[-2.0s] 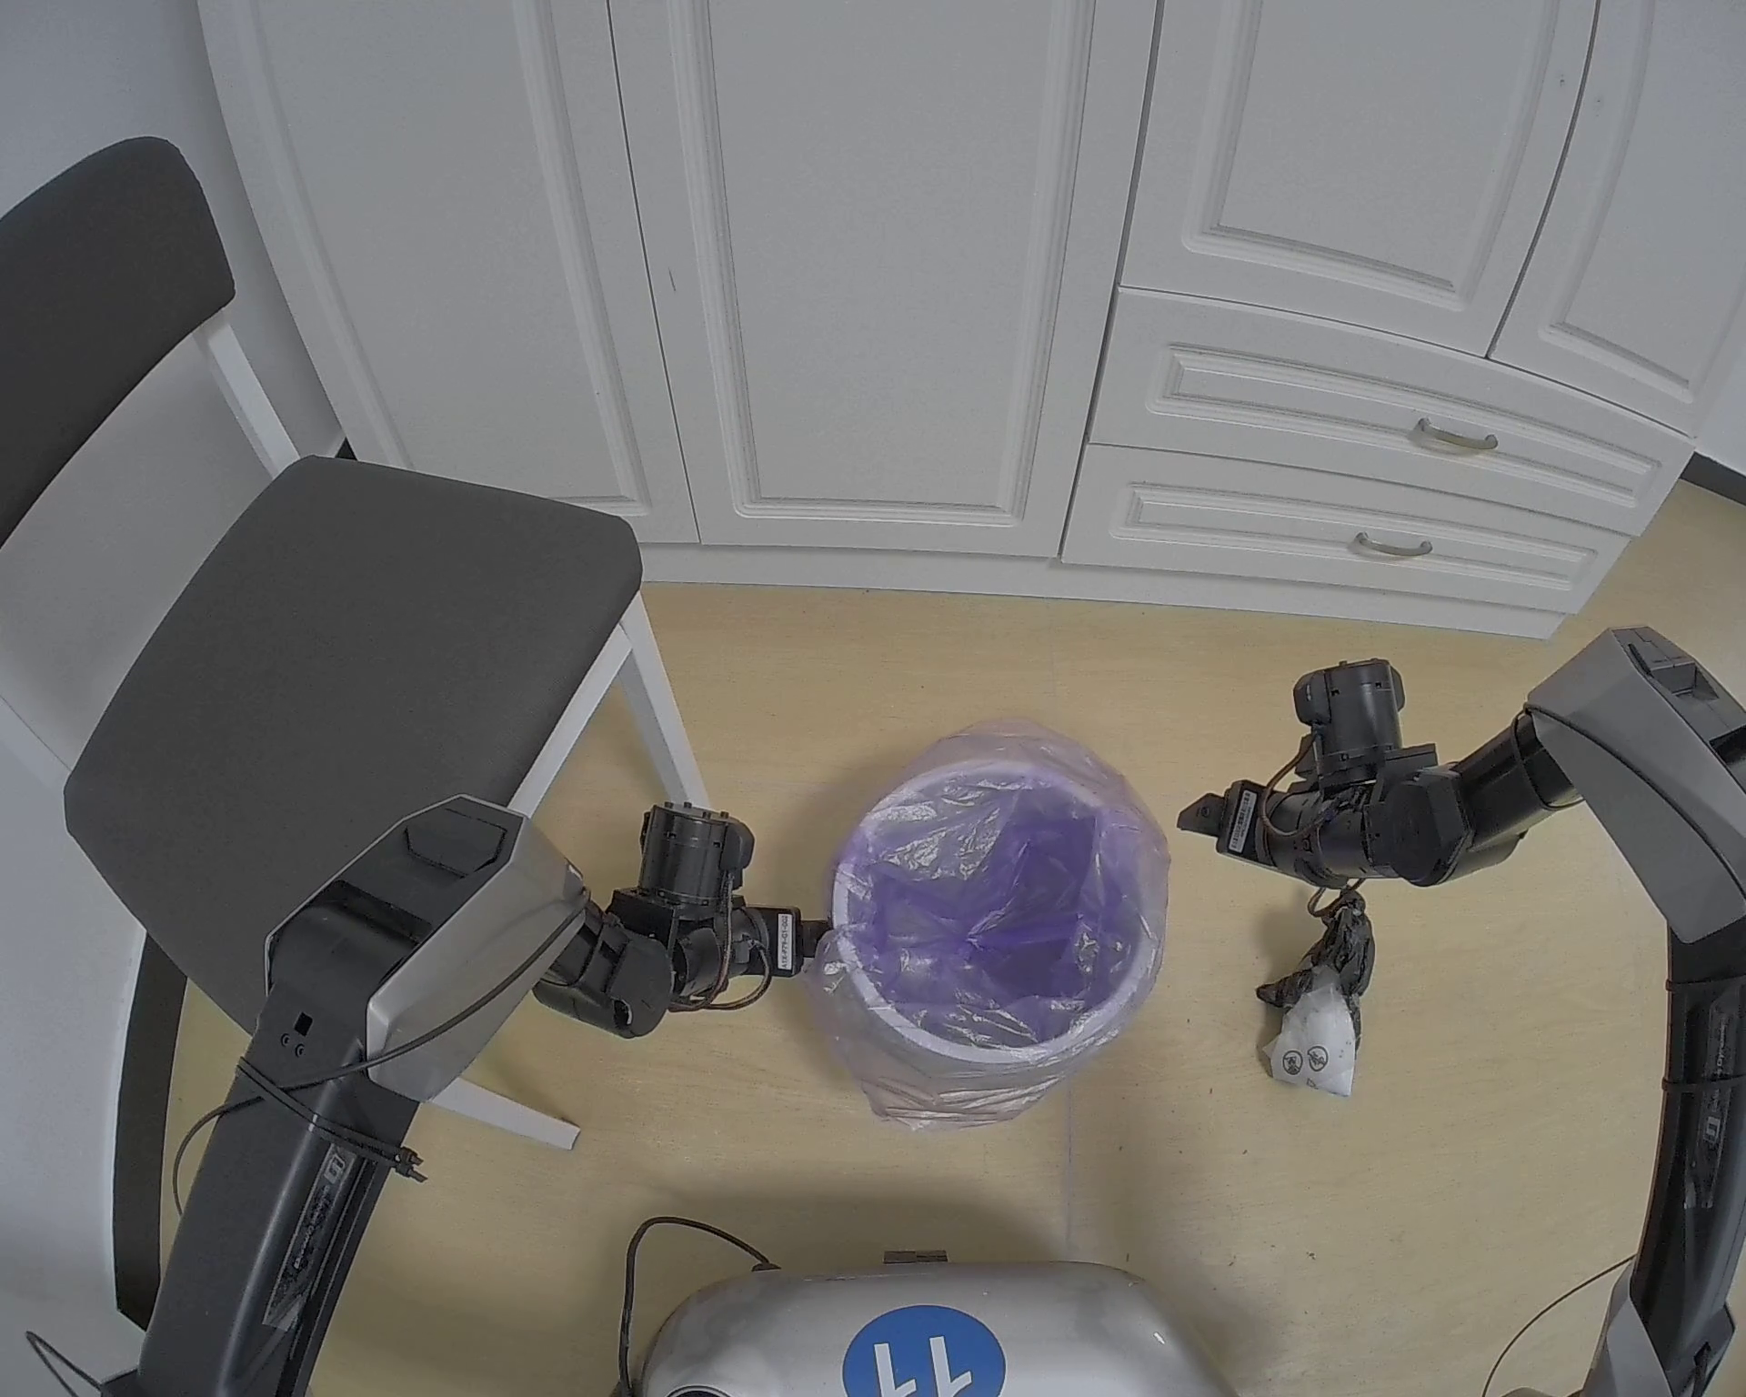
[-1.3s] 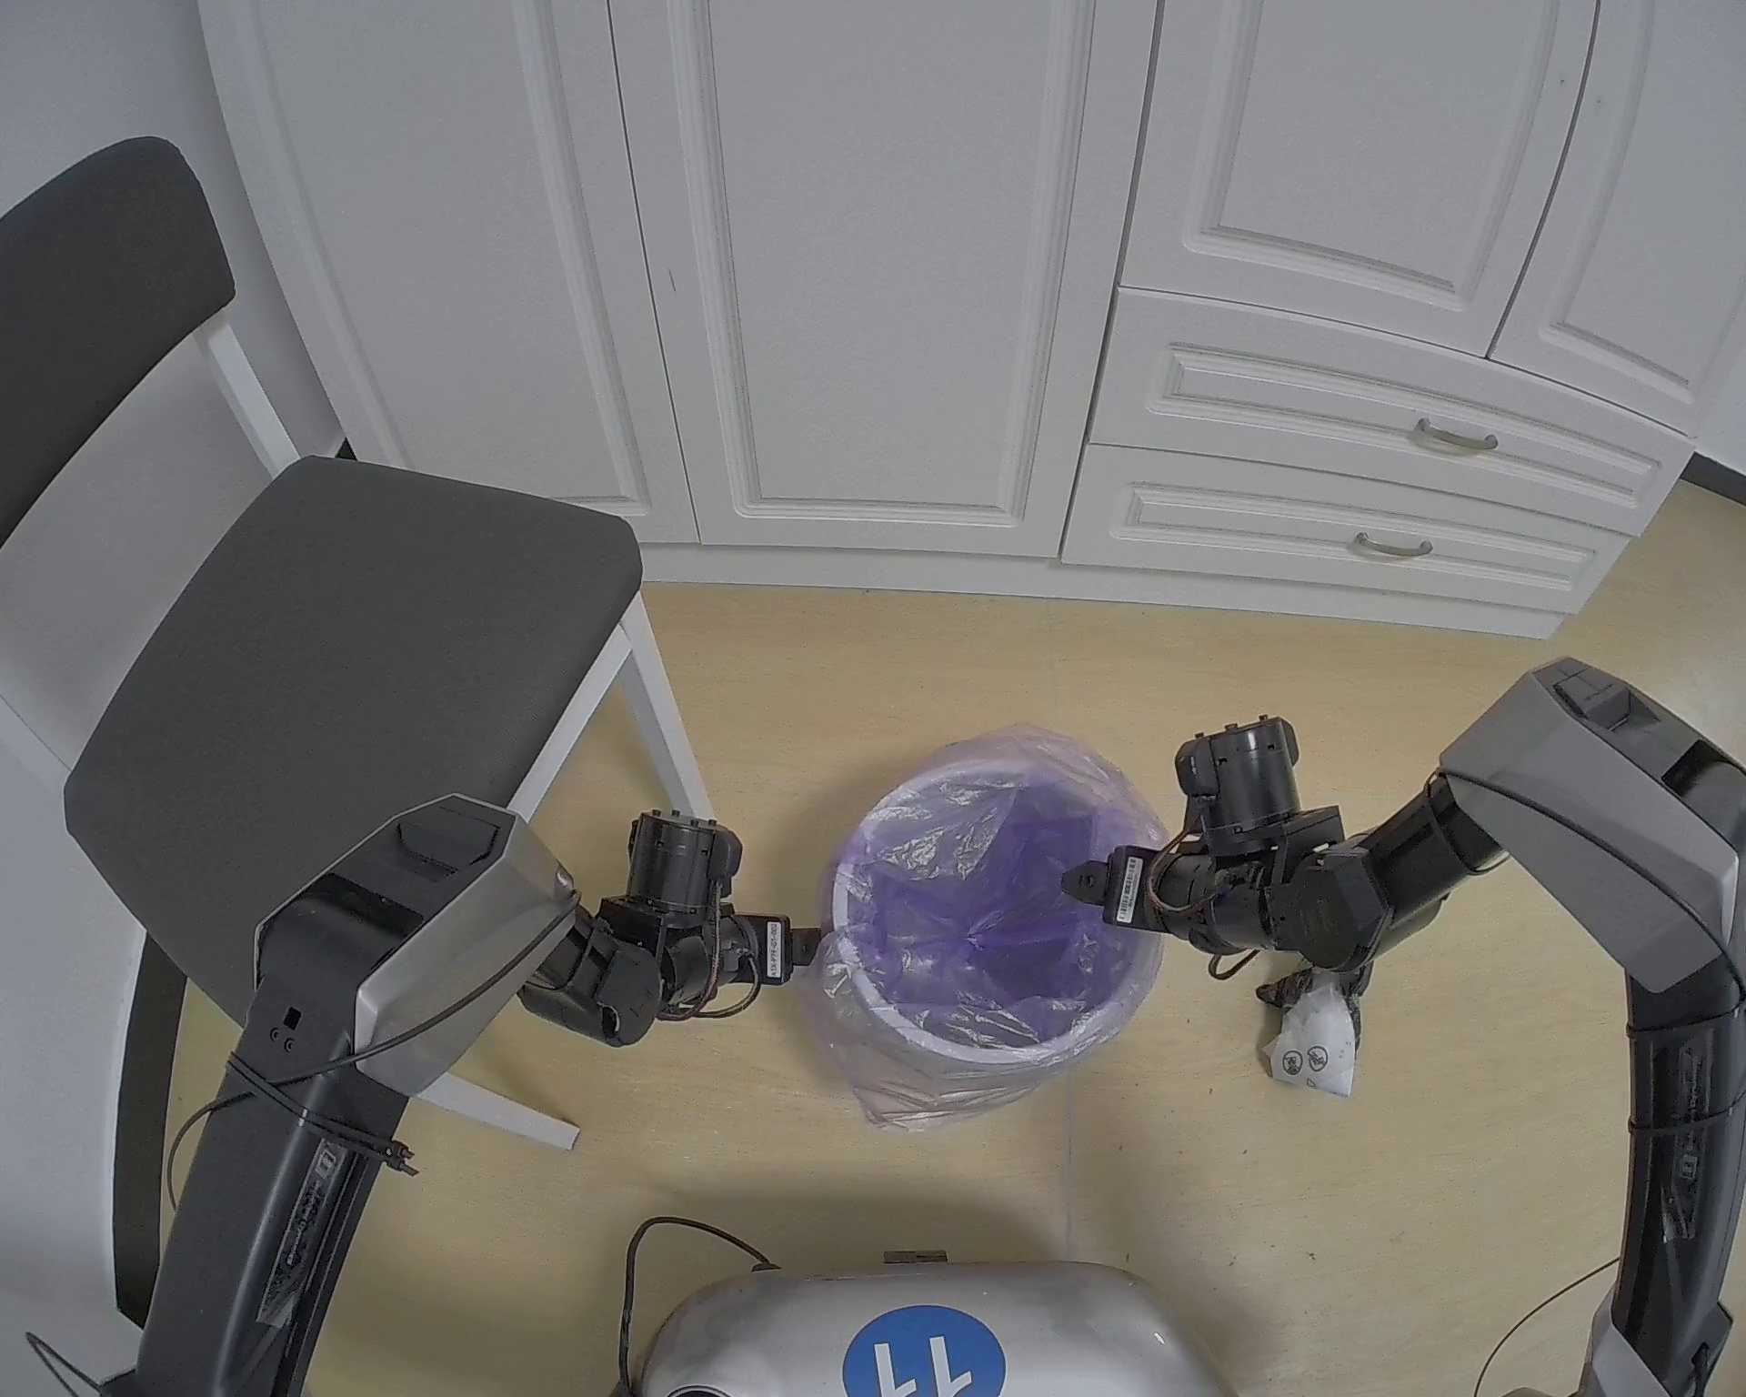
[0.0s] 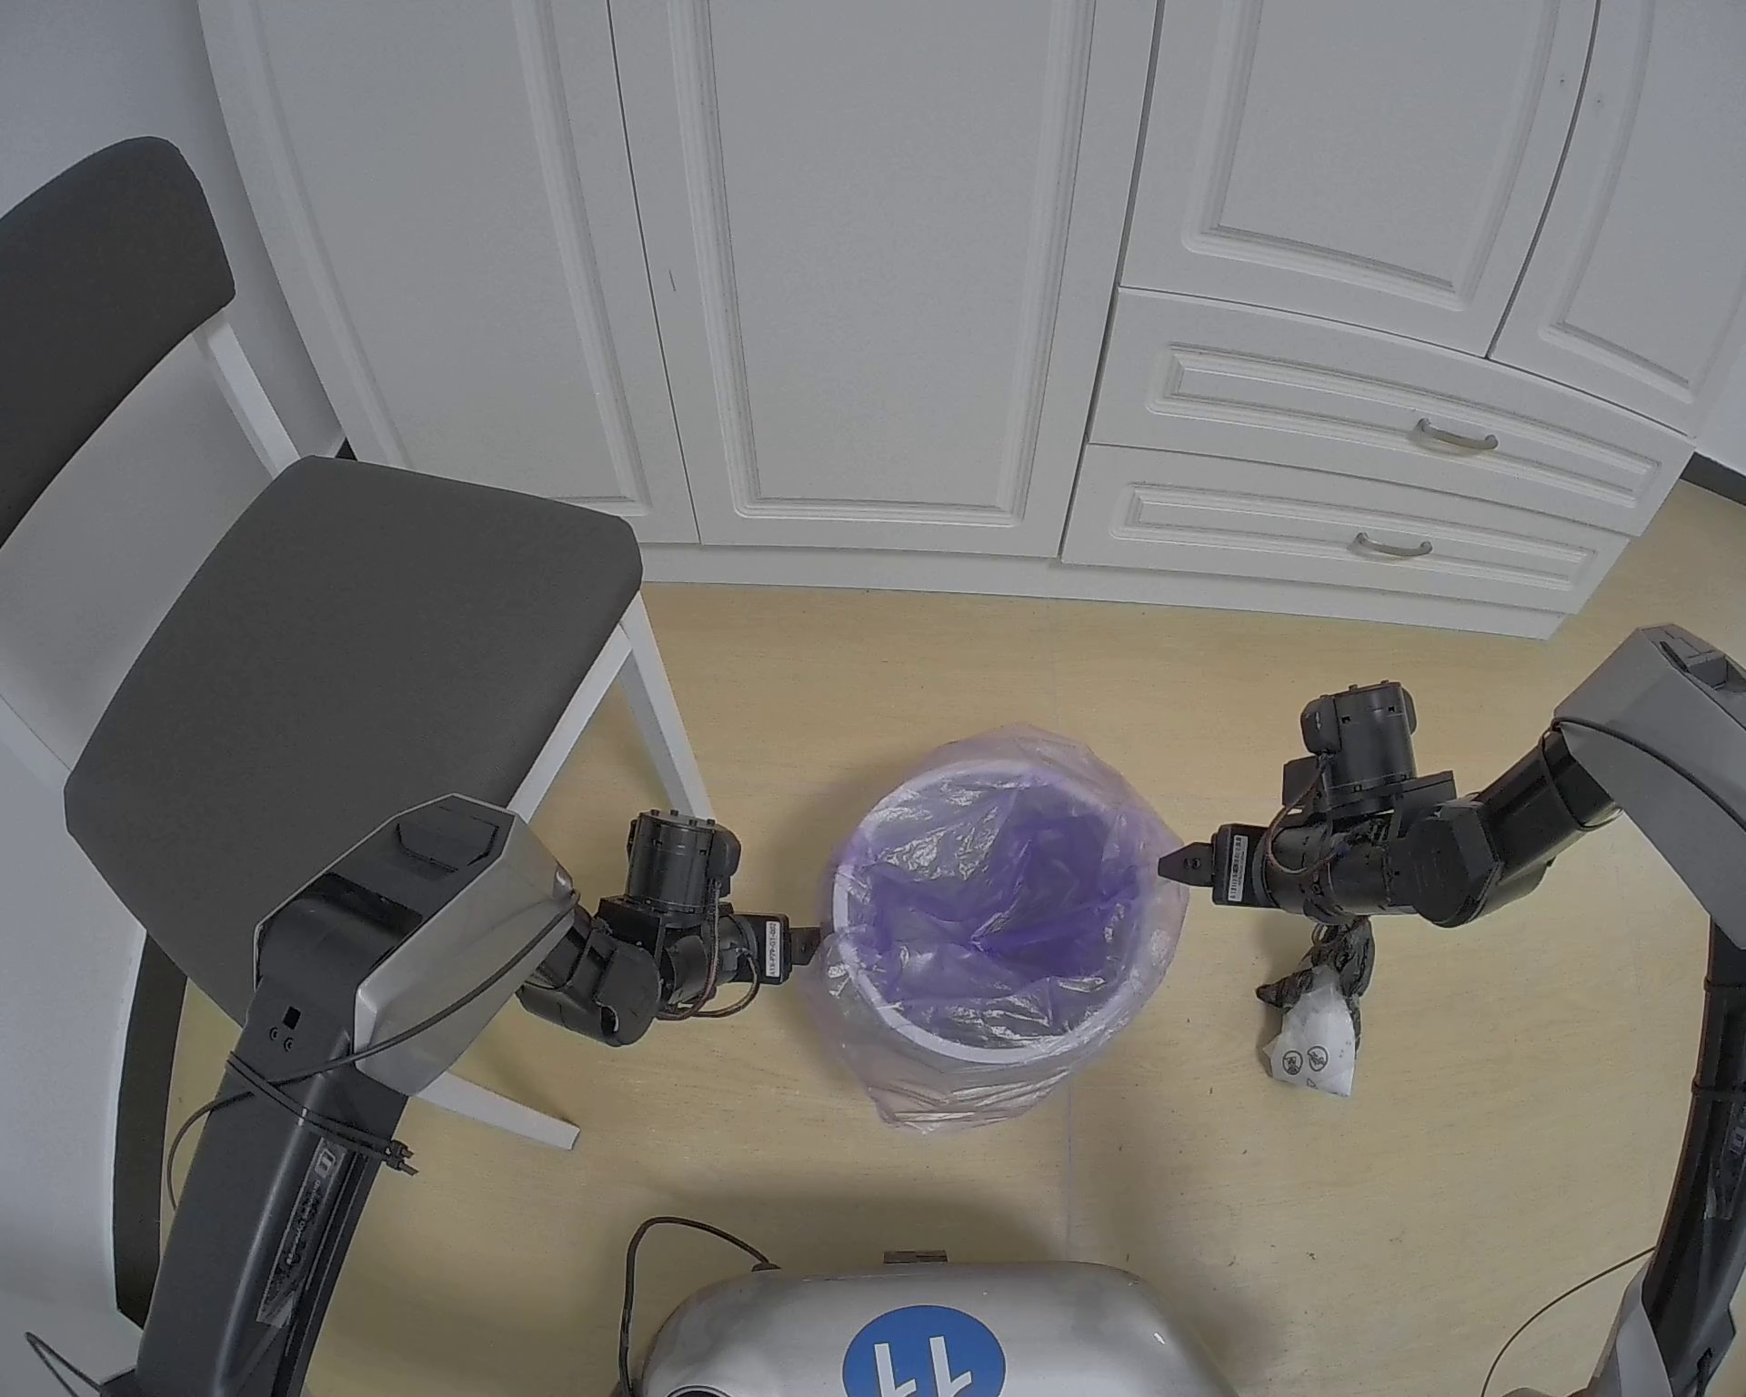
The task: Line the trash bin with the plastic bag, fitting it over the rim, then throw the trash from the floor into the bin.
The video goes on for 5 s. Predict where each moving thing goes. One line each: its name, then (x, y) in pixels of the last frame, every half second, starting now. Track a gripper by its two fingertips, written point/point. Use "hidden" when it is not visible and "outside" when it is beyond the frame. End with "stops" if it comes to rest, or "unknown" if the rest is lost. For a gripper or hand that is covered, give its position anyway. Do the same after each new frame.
robot's left gripper: (708, 934)/(812, 941) (709, 934)/(813, 941) (708, 935)/(813, 942) (699, 930)/(803, 936) (661, 966)/(772, 980) (621, 985)/(747, 1014) (590, 991)/(725, 1033) stops
robot's right gripper: (1168, 870)/(1274, 879) (1177, 898)/(1279, 907) (1157, 957)/(1256, 965) (1155, 964)/(1257, 969) (1181, 924)/(1283, 924) (1217, 886)/(1320, 872) (1224, 836)/(1230, 834) (1023, 850)/(1029, 849) (984, 973)/(990, 972) (976, 994)/(982, 993) (946, 886)/(952, 886)

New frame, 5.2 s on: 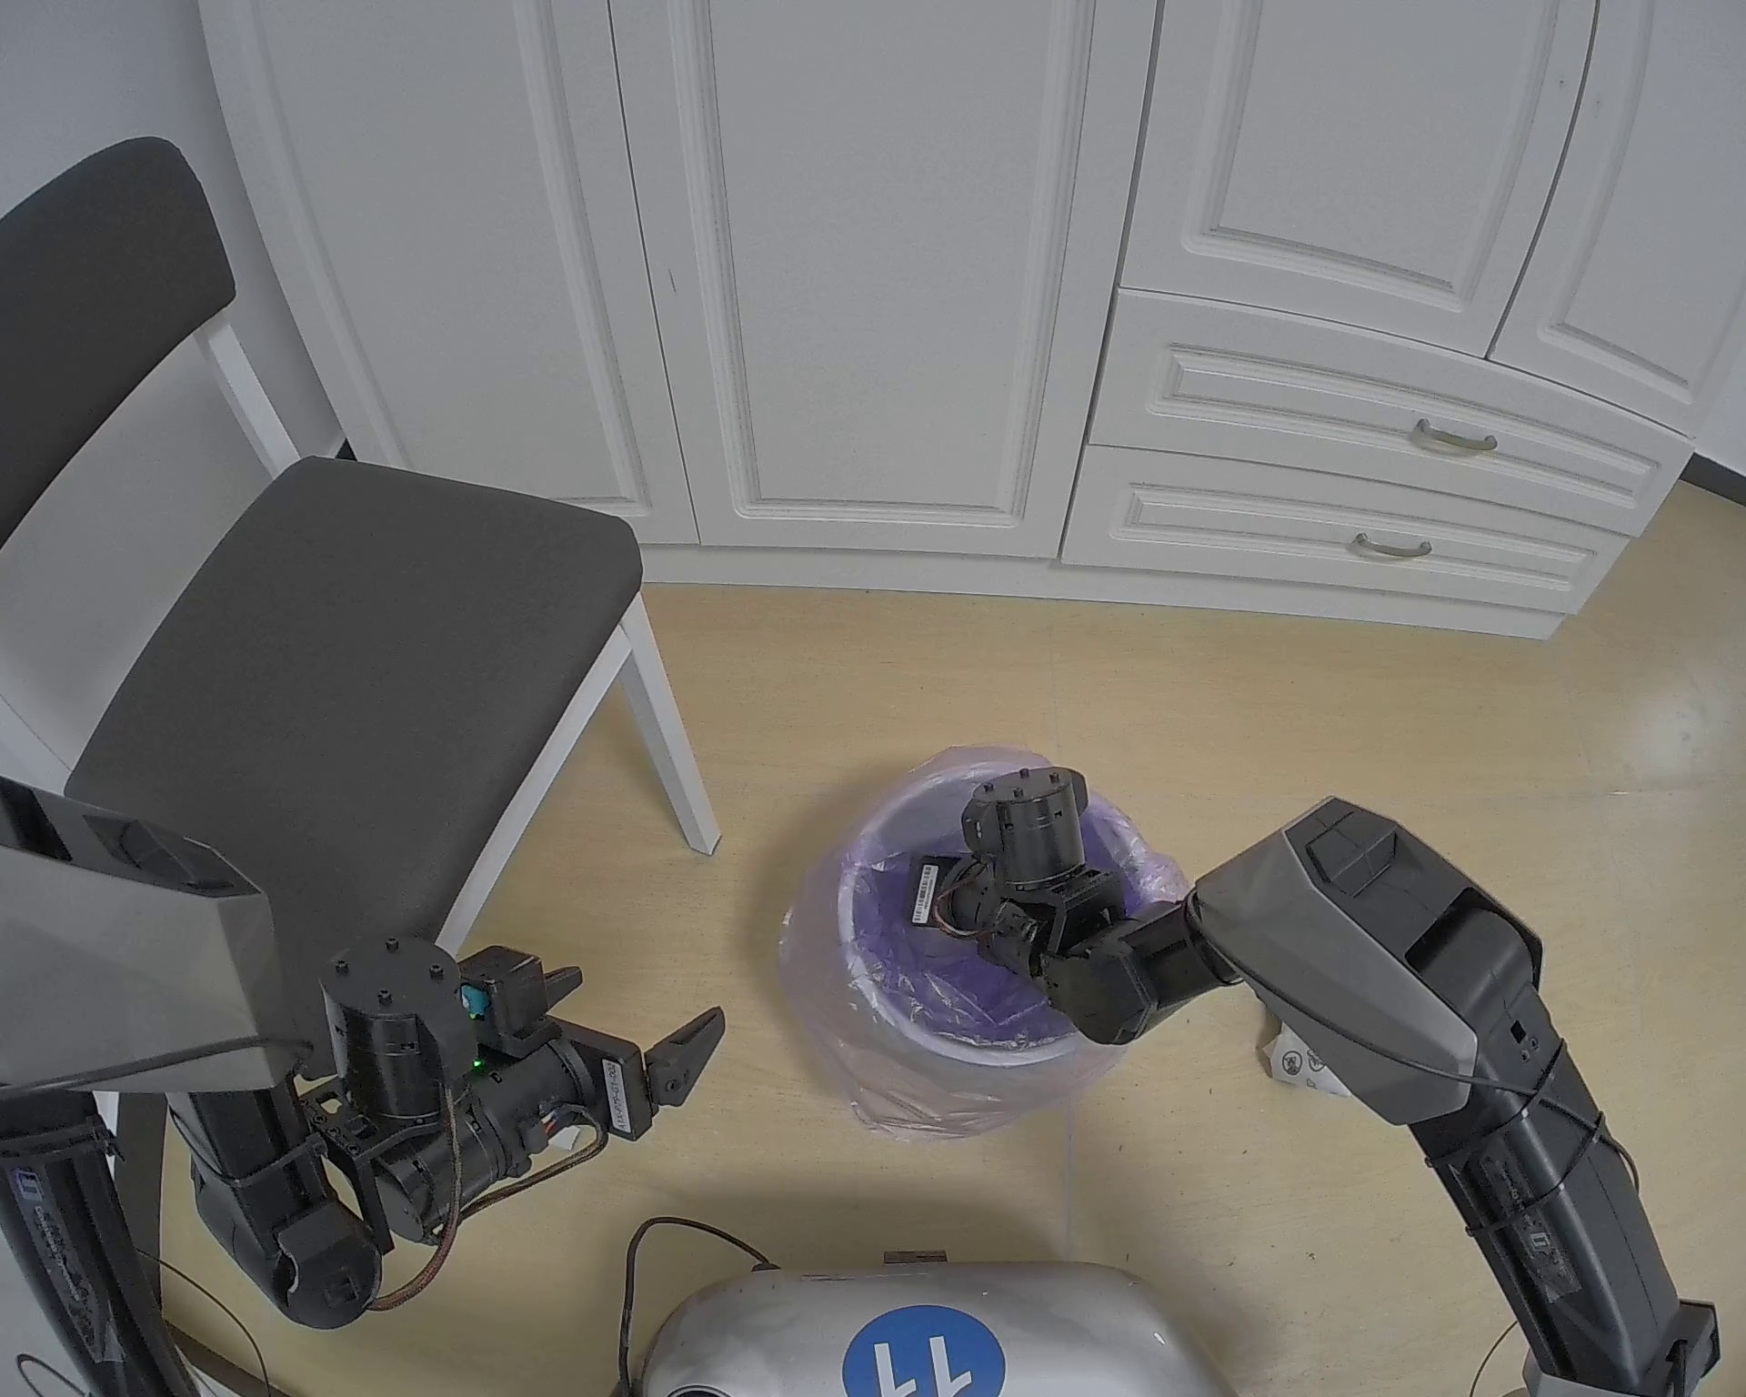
robot's left gripper: (580, 987)/(715, 1025) (581, 987)/(716, 1025) (576, 974)/(714, 1014) (553, 899)/(706, 957) (432, 712)/(598, 784) (209, 525)/(356, 540) (118, 526)/(255, 527) (110, 547)/(246, 552) (169, 651)/(312, 677) (197, 677)/(341, 709) (215, 691)/(360, 724)
robot's right gripper: (935, 863)/(940, 864) (937, 846)/(943, 847) (991, 814)/(1020, 813) (1233, 830)/(1348, 800) (1490, 845)/(1592, 825) (1538, 820)/(1642, 812) (1533, 810)/(1638, 803) (1492, 846)/(1596, 837) (1378, 834)/(1479, 827) (1306, 911)/(1400, 903) (1306, 972)/(1393, 966)

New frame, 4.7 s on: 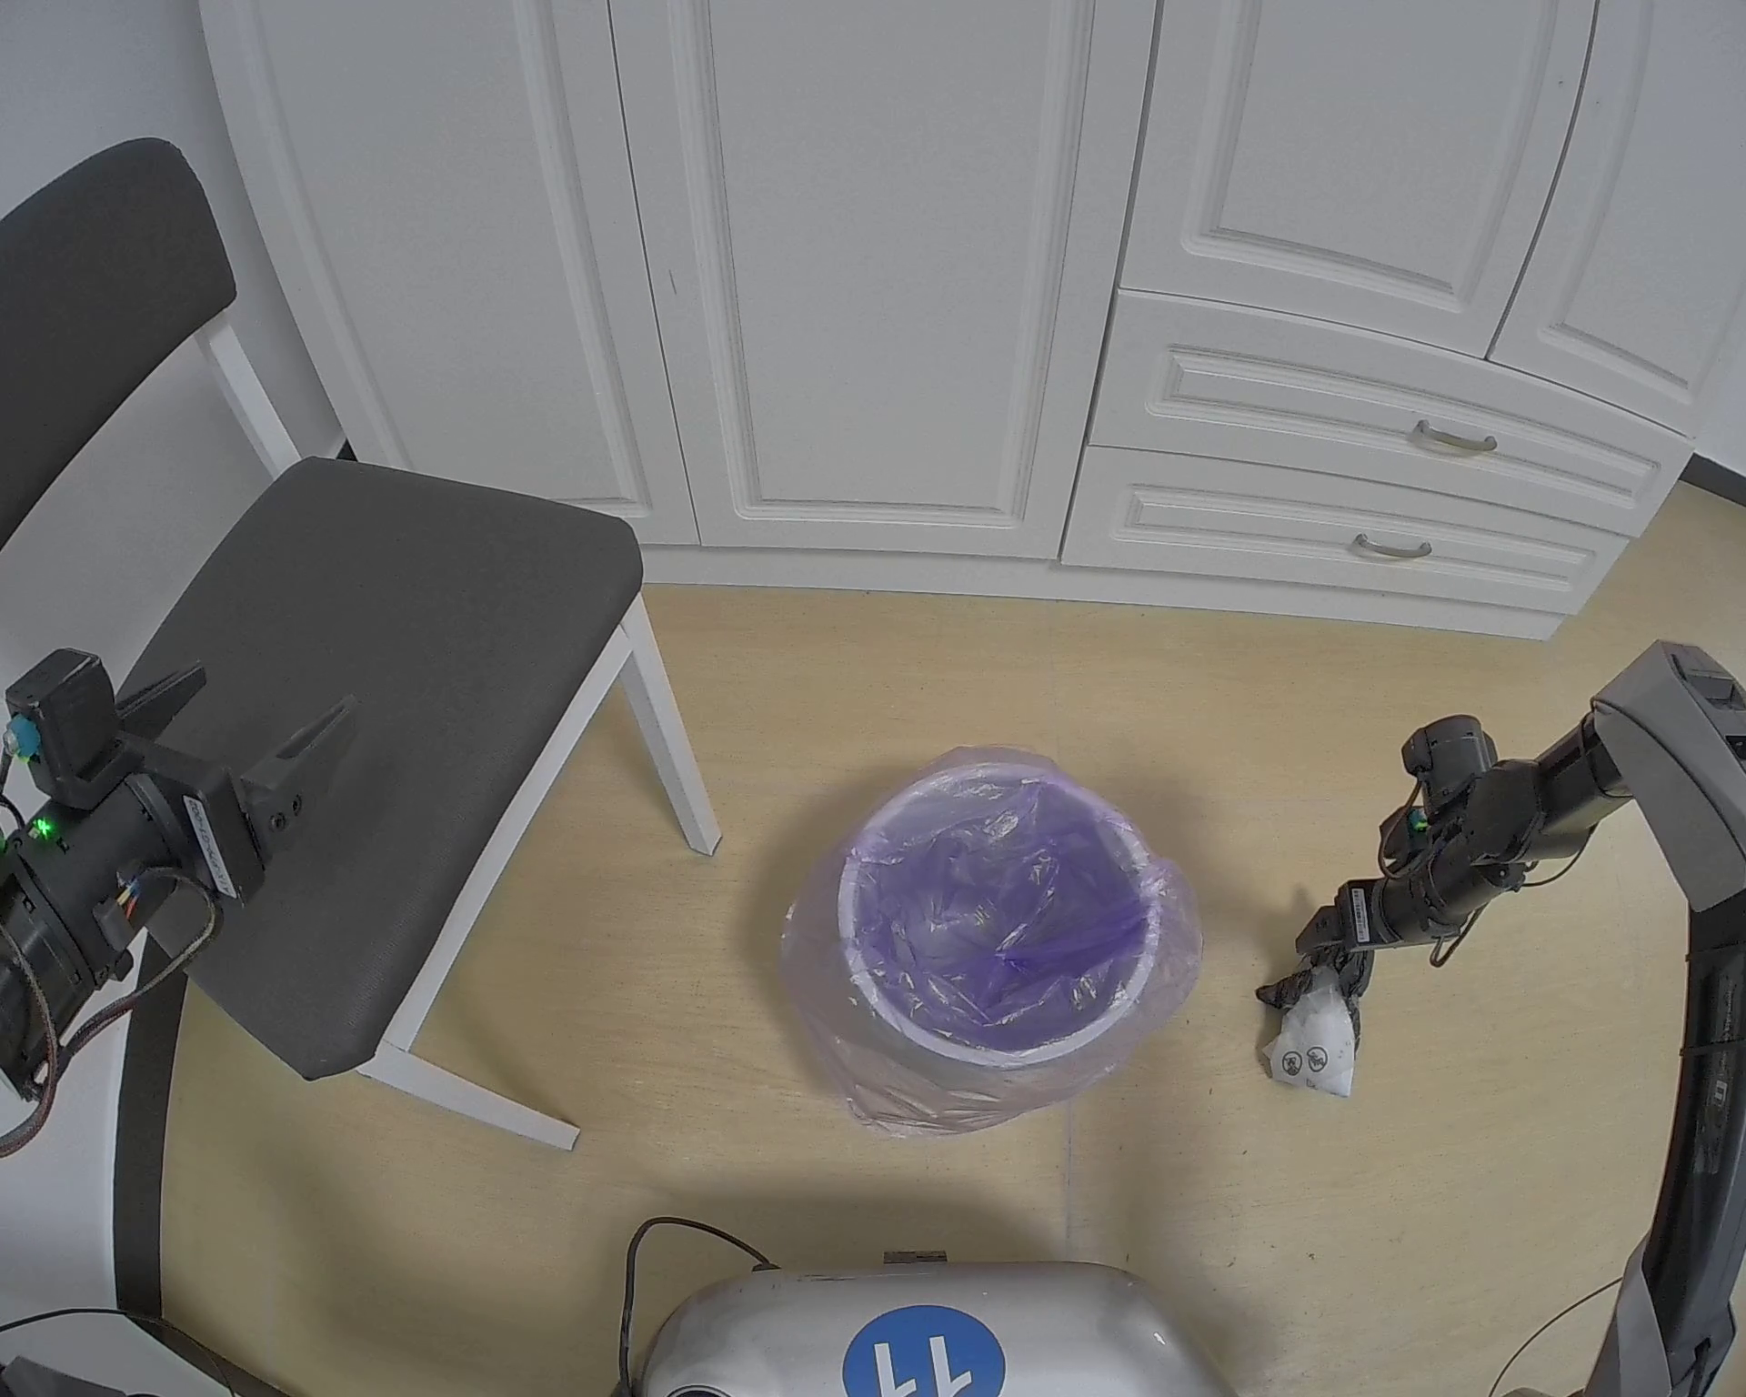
black and white crumpled trash: (1320, 1001) (1320, 1002) (1318, 1009) (1309, 1019) (1308, 982) (1306, 937) (1300, 863) (1293, 783) (1279, 698) (1266, 614) (1172, 636)
robot's left gripper: (206, 686)/(351, 719) (219, 692)/(363, 723) (221, 692)/(366, 722) (236, 688)/(381, 718) (253, 724)/(398, 757) (248, 721)/(393, 753) (214, 685)/(358, 711) (201, 675)/(346, 699) stops
robot's right gripper: (1304, 948)/(1394, 940) (1302, 944)/(1387, 945) (1277, 1002)/(1359, 1006) (1276, 1021)/(1345, 1024) (1308, 1020)/(1314, 1020) (1311, 924)/(1316, 927) (1311, 862)/(1316, 867) (1314, 766)/(1319, 771) (1316, 631)/(1322, 637) (1302, 561)/(1309, 566) (1207, 568)/(1217, 573)

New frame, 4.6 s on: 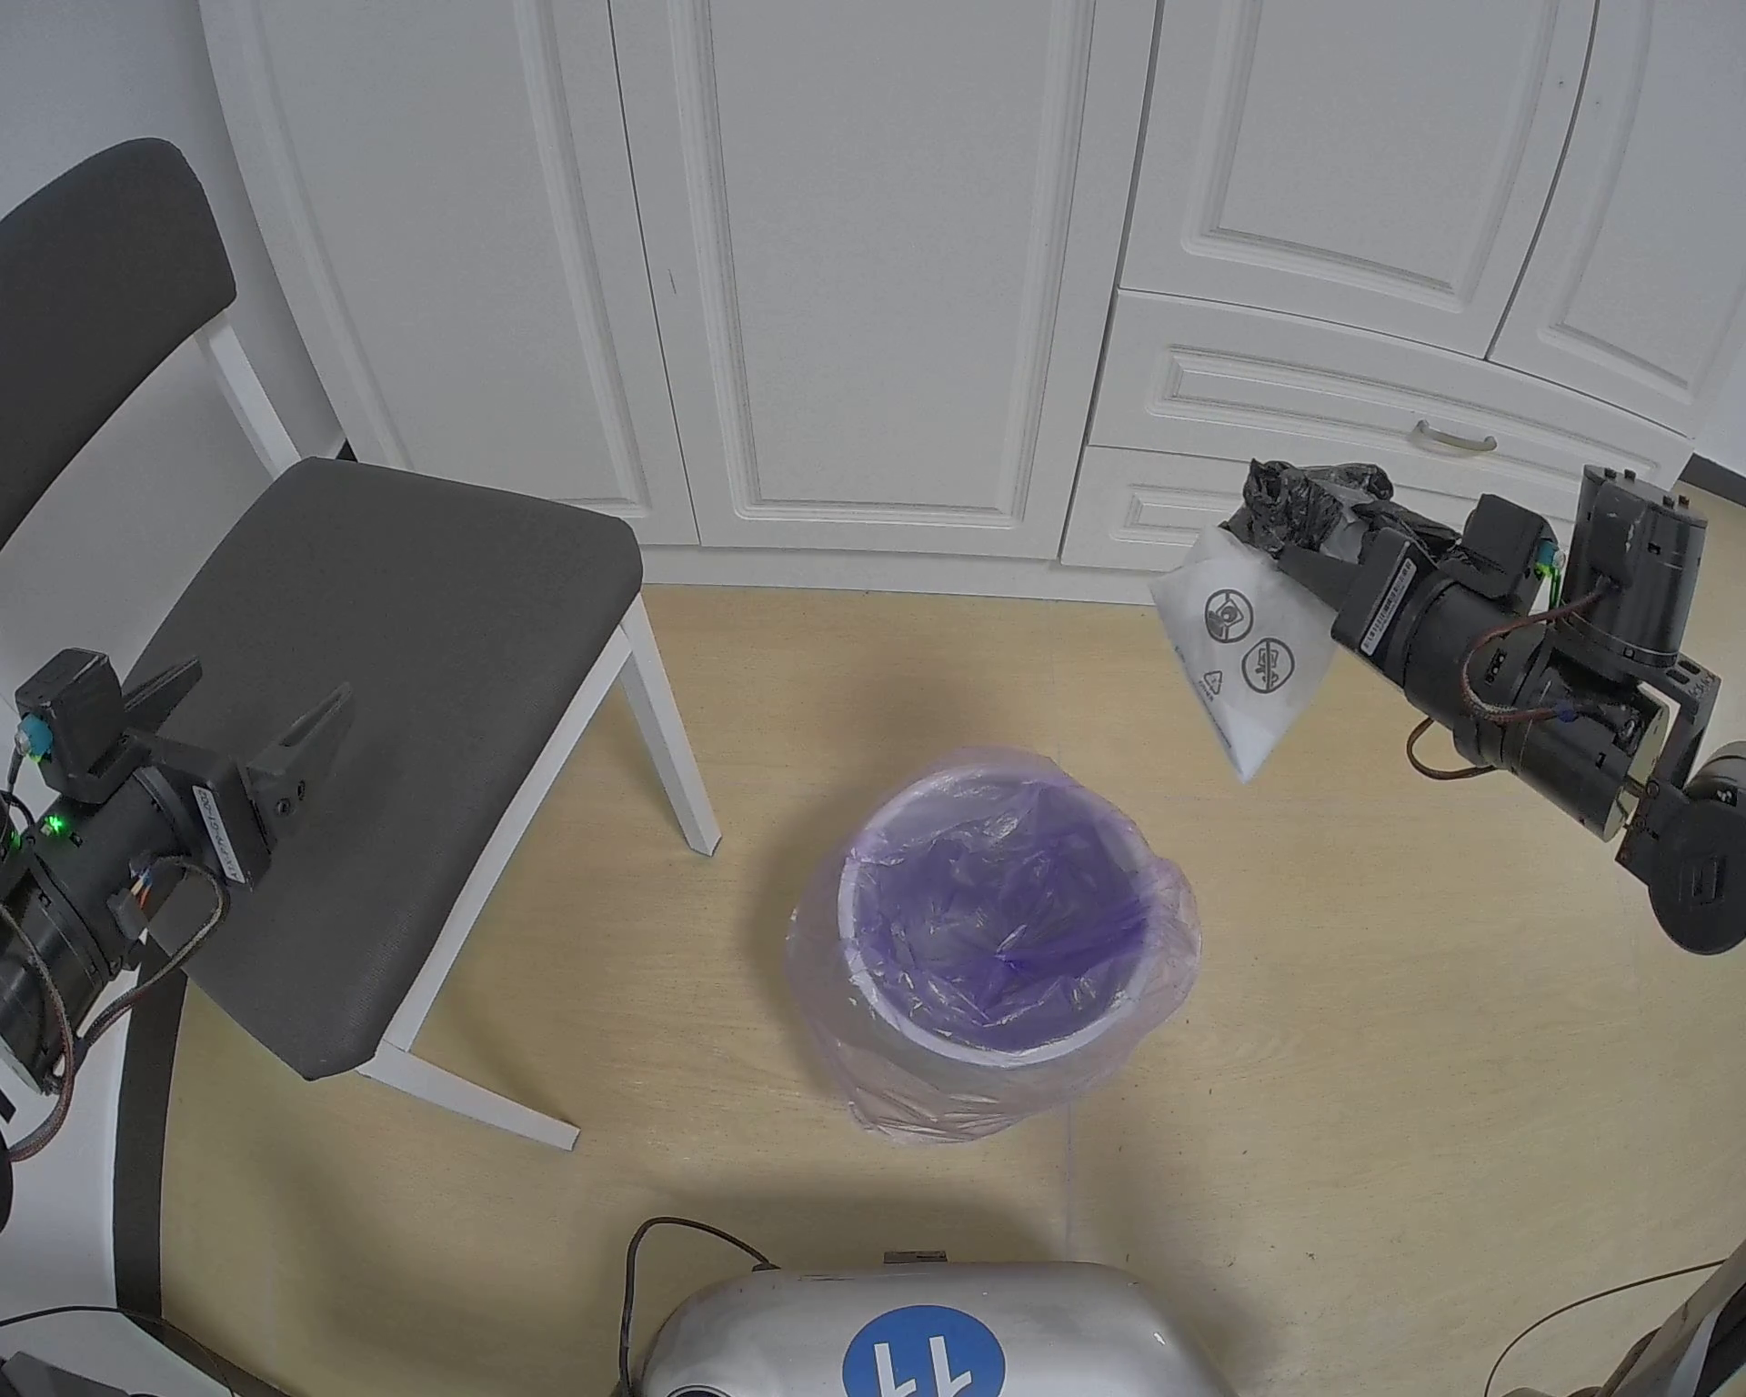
black and white crumpled trash: (1263, 597) (1149, 646) (1034, 694) (948, 748) (904, 811) (967, 859) (991, 892) (1019, 946) (1006, 938) (998, 923) (995, 911)
robot's right gripper: (1287, 561)/(1294, 567) (1177, 564)/(1188, 569) (1036, 640)/(1047, 643) (942, 731)/(952, 735) (908, 782)/(917, 787) (970, 853)/(978, 857) (1011, 865)/(1020, 868) (1036, 912)/(1046, 912) (1016, 910)/(1026, 911) (974, 906)/(984, 908) (989, 909)/(999, 909)

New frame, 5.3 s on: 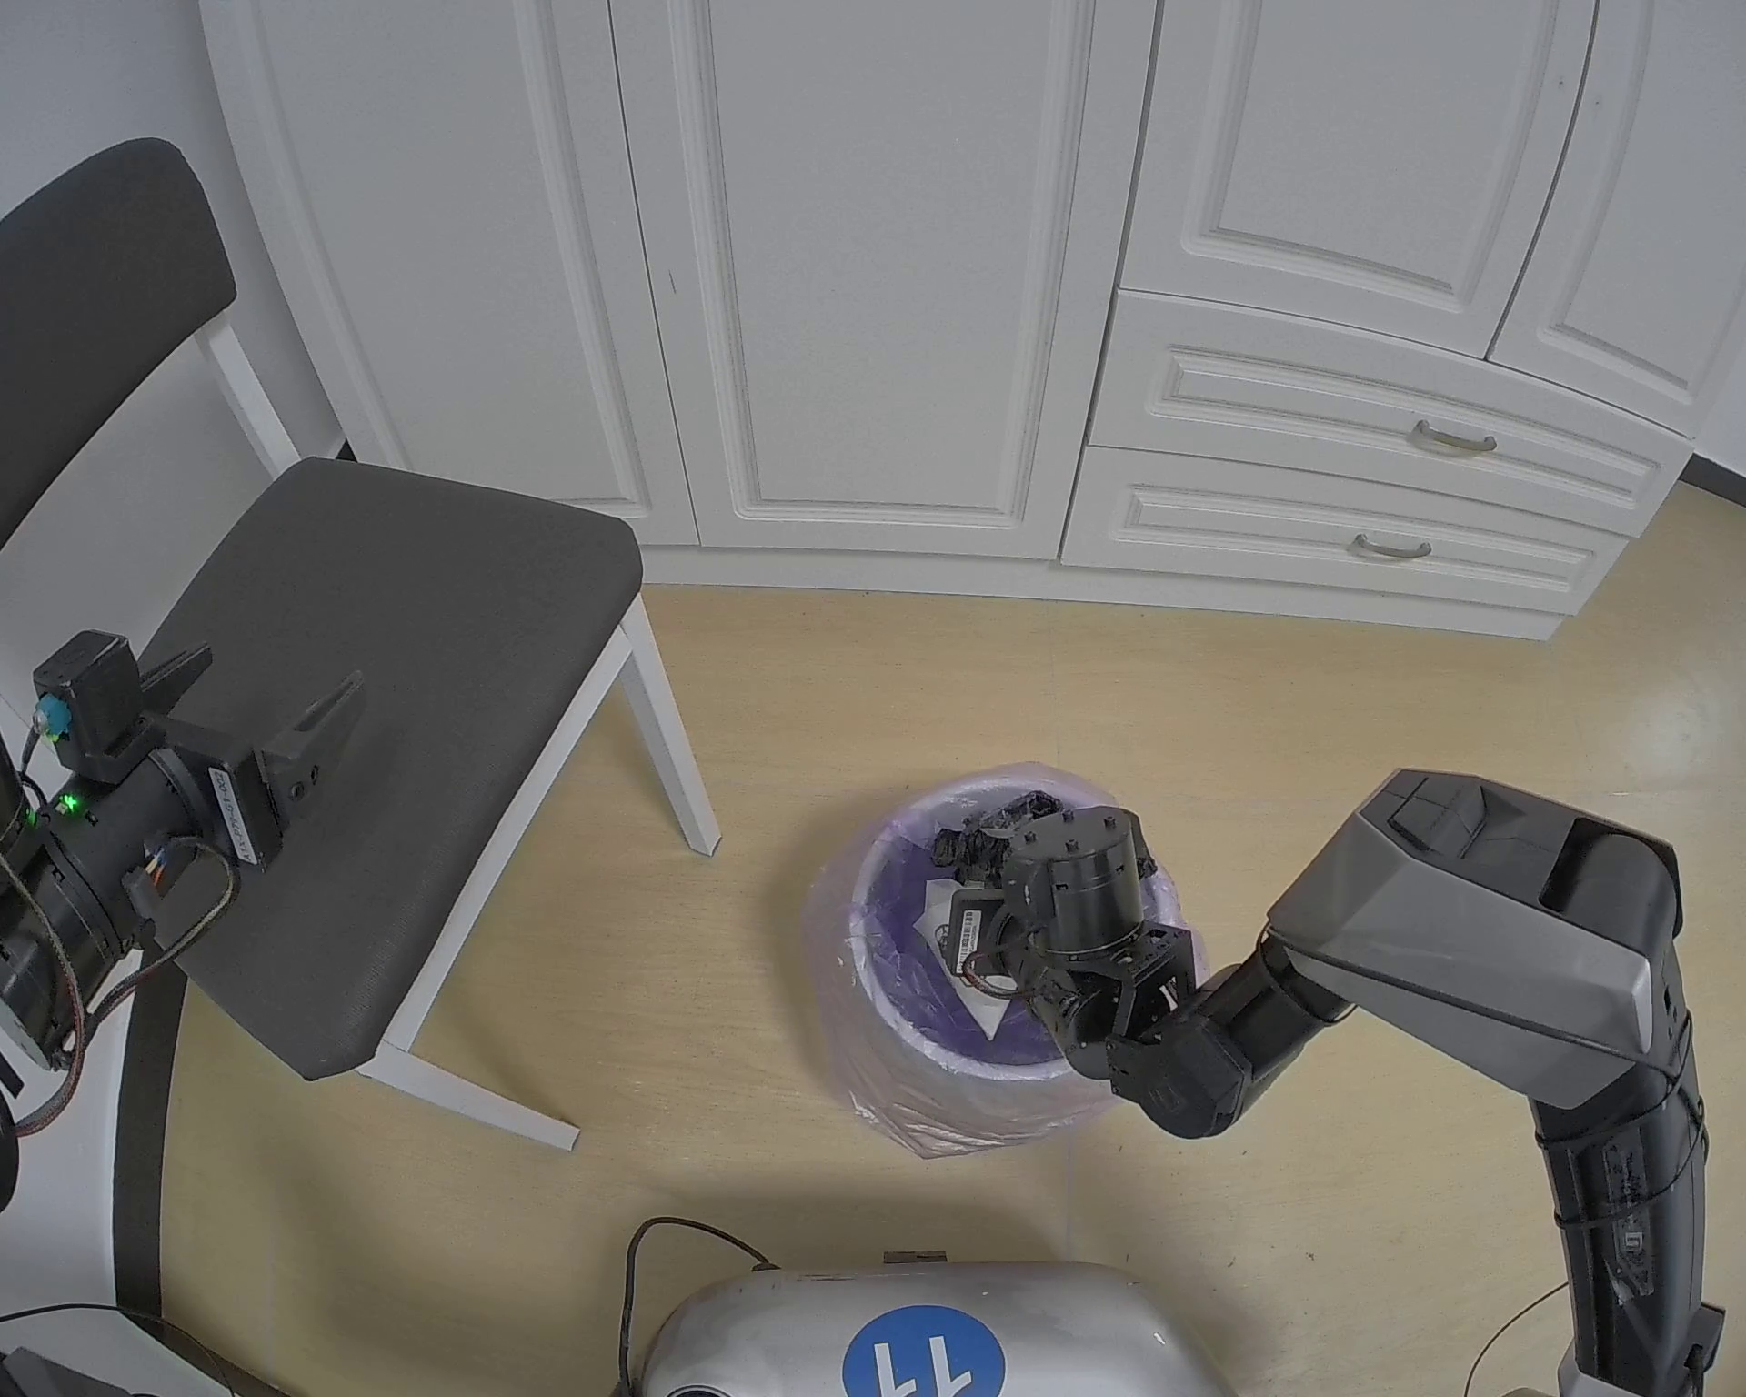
black and white crumpled trash: (993, 903) (1016, 949) (1020, 903) (1025, 903) (1001, 920) (981, 930) stops
robot's left gripper: (213, 666)/(358, 695) (213, 669)/(360, 700) (215, 670)/(361, 702) (218, 674)/(364, 707) (218, 675)/(365, 708) (219, 678)/(365, 711) (212, 673)/(358, 705) (94, 582)/(236, 601) outside/(39, 654) outside outside/(26, 1122)
robot's right gripper: (995, 882)/(1005, 882) (1007, 931)/(1017, 929) (1010, 909)/(1020, 906) (1010, 894)/(1020, 891) (952, 929)/(1065, 895) (951, 913)/(1081, 875) (1071, 805)/(1212, 762) (1469, 537)/(1592, 545) outside outside outside

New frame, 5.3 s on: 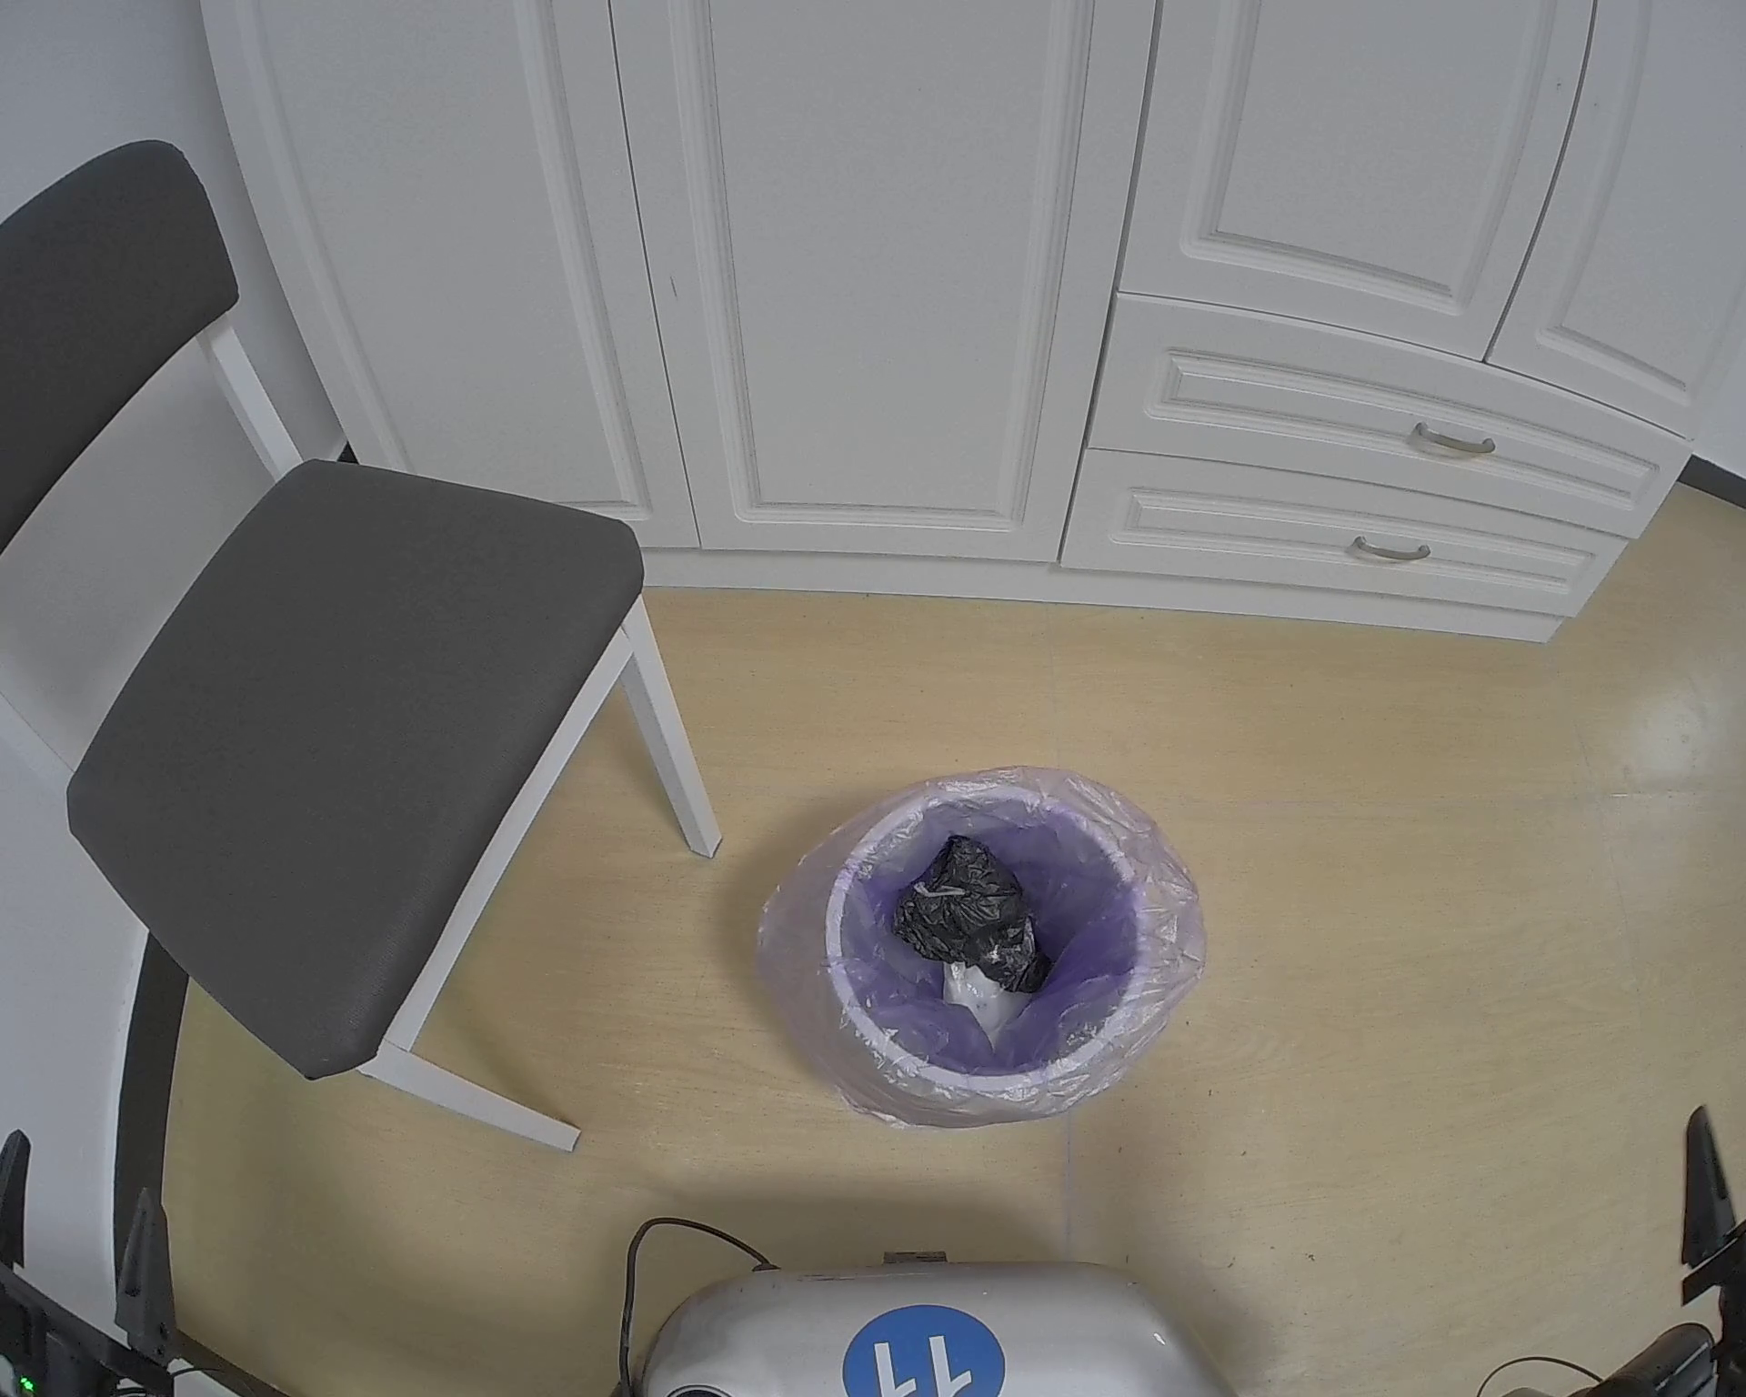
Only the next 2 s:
robot's left gripper: (28, 1145)/(153, 1200) (84, 1179)/(213, 1248) stops
robot's right gripper: (1705, 1109)/outside (1613, 1206)/(1717, 1109) (1660, 1152)/(1743, 1112) (1619, 1194)/(1718, 1127) (1622, 1192)/(1717, 1129)

